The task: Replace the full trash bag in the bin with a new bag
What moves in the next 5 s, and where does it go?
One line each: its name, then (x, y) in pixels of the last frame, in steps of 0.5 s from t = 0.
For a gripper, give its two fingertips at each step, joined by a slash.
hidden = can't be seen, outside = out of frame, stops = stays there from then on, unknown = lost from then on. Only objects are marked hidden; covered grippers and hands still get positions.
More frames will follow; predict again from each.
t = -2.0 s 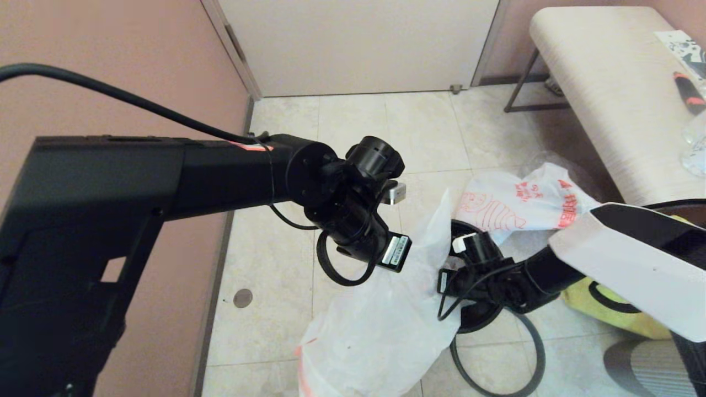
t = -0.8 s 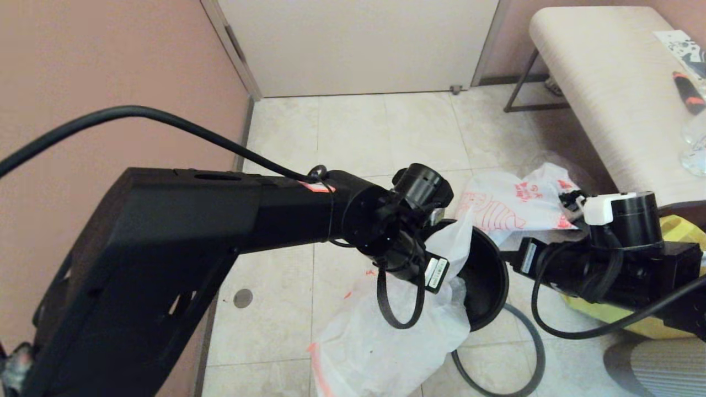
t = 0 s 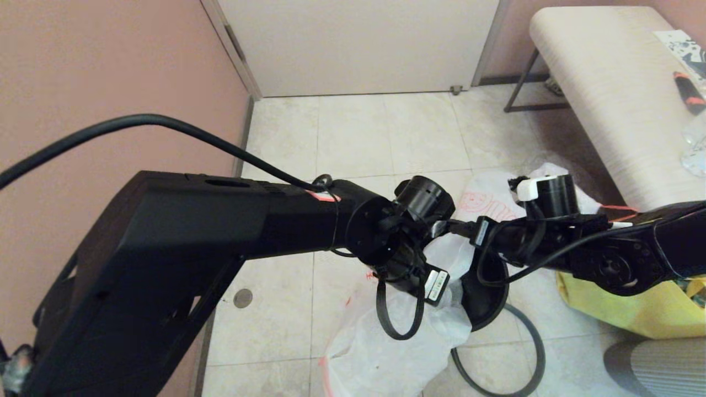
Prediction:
white plastic trash bag with red drawstring: (397, 331) (397, 329) (395, 327) (399, 325) (408, 318) (412, 316) (408, 319) (408, 319) (409, 319) (412, 312) (414, 305)
robot's left gripper: (423, 289)/(424, 289) (422, 283)/(423, 283) (419, 266)/(439, 273) (362, 234)/(405, 235) (323, 221)/(369, 215) (305, 247)/(355, 243) (284, 289)/(336, 289) (291, 318)/(338, 329) (314, 292)/(354, 315) (351, 296)/(373, 311) (400, 272)/(401, 272)
robot's right gripper: (454, 228)/(488, 244) (464, 249)/(465, 250) (467, 262)/(468, 263) (466, 282)/(467, 282) (450, 266)/(451, 266) (450, 271)/(459, 270) (455, 272)/(486, 272) (458, 258)/(498, 263) (458, 231)/(503, 240) (459, 224)/(506, 235) (472, 251)/(527, 263)

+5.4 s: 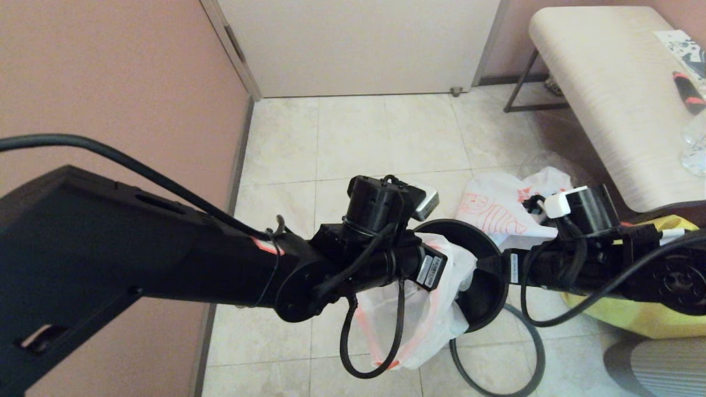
white plastic trash bag with red drawstring: (416, 300) (422, 290) (429, 289) (443, 295) (447, 295) (445, 294) (448, 293) (450, 291) (446, 290) (439, 284) (440, 281)
robot's left gripper: (434, 250)/(435, 250) (452, 242)/(453, 242) (472, 247)/(473, 248) (489, 268)/(490, 269) (481, 261)/(507, 279) (433, 265)/(474, 297) (381, 267)/(433, 298) (344, 285)/(400, 304) (341, 314)/(397, 311) (338, 310)/(387, 292) (354, 306)/(399, 288)
robot's right gripper: (481, 261)/(533, 267) (504, 233)/(552, 244) (528, 228)/(575, 245) (566, 243)/(579, 249) (574, 247)/(575, 248) (563, 254)/(564, 254) (515, 284)/(551, 286) (497, 318)/(549, 317) (481, 308)/(505, 308) (484, 288)/(485, 288) (483, 279)/(484, 279)

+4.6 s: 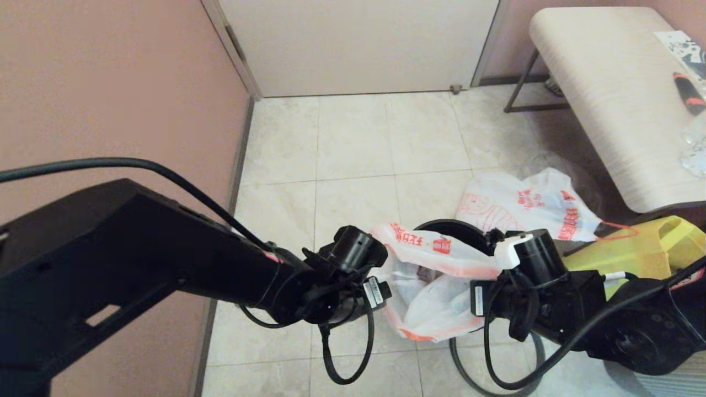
white plastic trash bag with red drawstring: (438, 282) (441, 281) (443, 280) (452, 277) (460, 275) (470, 262) (476, 248) (474, 245) (472, 246) (471, 245) (470, 257)
robot's left gripper: (340, 313)/(388, 295) (358, 302)/(402, 284) (375, 293)/(400, 282) (387, 280)/(387, 279) (394, 277)/(395, 277) (408, 270)/(408, 269) (400, 247)/(401, 247) (383, 247)/(388, 247) (370, 249)/(403, 248) (388, 256)/(391, 256) (381, 272)/(382, 272)
robot's right gripper: (483, 285)/(484, 285) (484, 277)/(485, 277) (485, 273)/(486, 273) (496, 262)/(497, 263) (507, 272)/(508, 272) (513, 277)/(515, 278) (514, 264)/(515, 264) (508, 260)/(509, 261) (508, 259)/(509, 259) (507, 251)/(508, 252) (517, 278)/(517, 279)

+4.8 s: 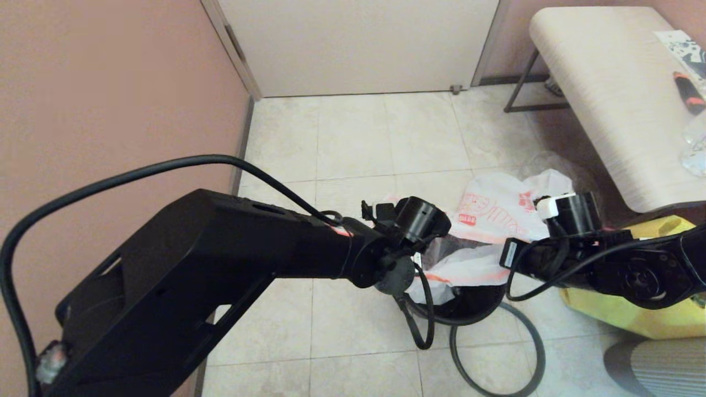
white plastic trash bag with red drawstring: (472, 246) (466, 274) (452, 293) (436, 275) (419, 256) (421, 258) (416, 259) (413, 260) (415, 260) (406, 256) (369, 249)
black round trash bin: (453, 270) (452, 269) (452, 268) (438, 255) (425, 241) (424, 241) (424, 241) (424, 241) (429, 246) (421, 249) (385, 241)
robot's left gripper: (388, 259)/(389, 259) (377, 291)/(378, 291) (380, 313)/(381, 313) (371, 303)/(371, 303) (359, 287)/(360, 287) (336, 295)/(363, 293) (342, 285)/(382, 276) (362, 272)/(402, 260) (377, 275)/(397, 271) (370, 261)/(375, 260) (326, 258)/(330, 256)
robot's right gripper: (510, 257)/(511, 258) (518, 301)/(519, 301) (511, 329)/(512, 329) (483, 284)/(484, 284) (470, 272)/(475, 273) (468, 279)/(497, 283) (471, 281)/(512, 287) (462, 279)/(507, 285) (459, 281)/(505, 287) (449, 289)/(497, 292) (410, 289)/(456, 281)

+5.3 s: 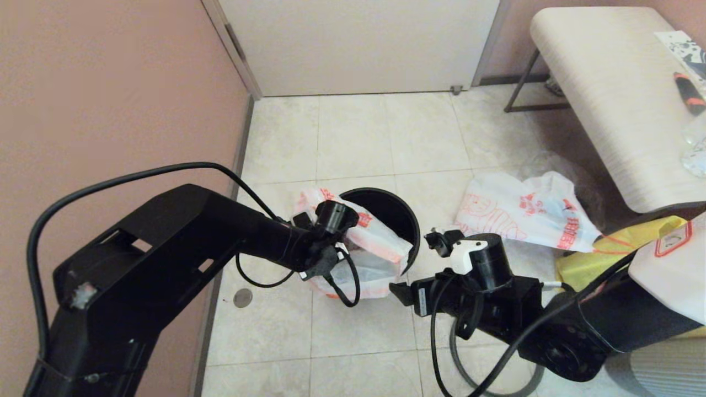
white plastic trash bag with red drawstring: (356, 248) (360, 249) (364, 249) (367, 251) (370, 253) (375, 255) (377, 255) (374, 255) (379, 259) (384, 262) (387, 265)
black round trash bin: (371, 239) (370, 240) (370, 240) (371, 240) (373, 242) (376, 243) (377, 243) (375, 244) (379, 253) (384, 258) (385, 258)
robot's left gripper: (322, 258)/(327, 256) (321, 256)/(325, 254) (320, 258)/(324, 256) (323, 263)/(327, 261) (329, 271)/(333, 269) (331, 268)/(335, 266) (331, 267)/(335, 265) (332, 268)/(336, 266) (333, 278)/(337, 276) stops
robot's right gripper: (394, 282)/(440, 272) (397, 257)/(428, 251) (426, 256)/(427, 256) (436, 262)/(437, 262) (431, 242)/(433, 242) (432, 262)/(458, 260) (427, 263)/(452, 261) (412, 267)/(412, 267) (415, 235)/(416, 235) (427, 218)/(428, 218) (442, 234)/(443, 234)

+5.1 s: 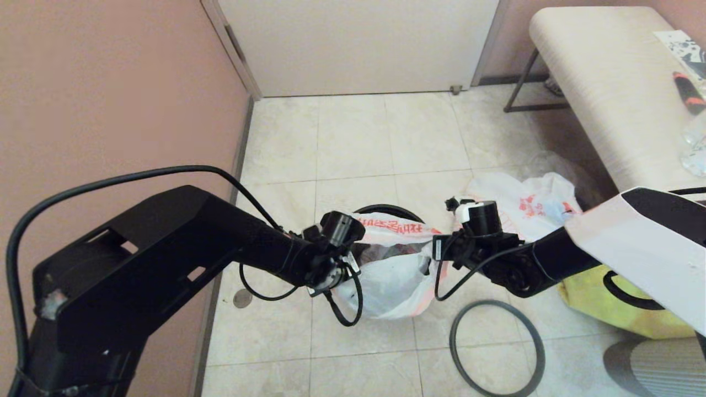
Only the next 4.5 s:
white plastic trash bag with red drawstring: (387, 266) (385, 260) (385, 260) (390, 265) (400, 272) stops
black round trash bin: (385, 258) (381, 253) (381, 253) (391, 262) (405, 272) stops
robot's left gripper: (335, 276)/(339, 274) (330, 268)/(334, 266) (334, 272)/(338, 270) (344, 286)/(348, 285) (353, 290)/(357, 289) (354, 289)/(359, 288) (358, 292)/(363, 290) (361, 296)/(366, 294) (363, 291)/(367, 290) (354, 282)/(358, 281)
robot's right gripper: (444, 237)/(445, 237) (444, 245)/(445, 245) (439, 232)/(439, 232) (443, 217)/(444, 217) (443, 220)/(443, 220) (437, 235)/(438, 235) (424, 221)/(424, 221) (424, 226)/(425, 226) (432, 212)/(433, 212) (451, 228)/(452, 228)

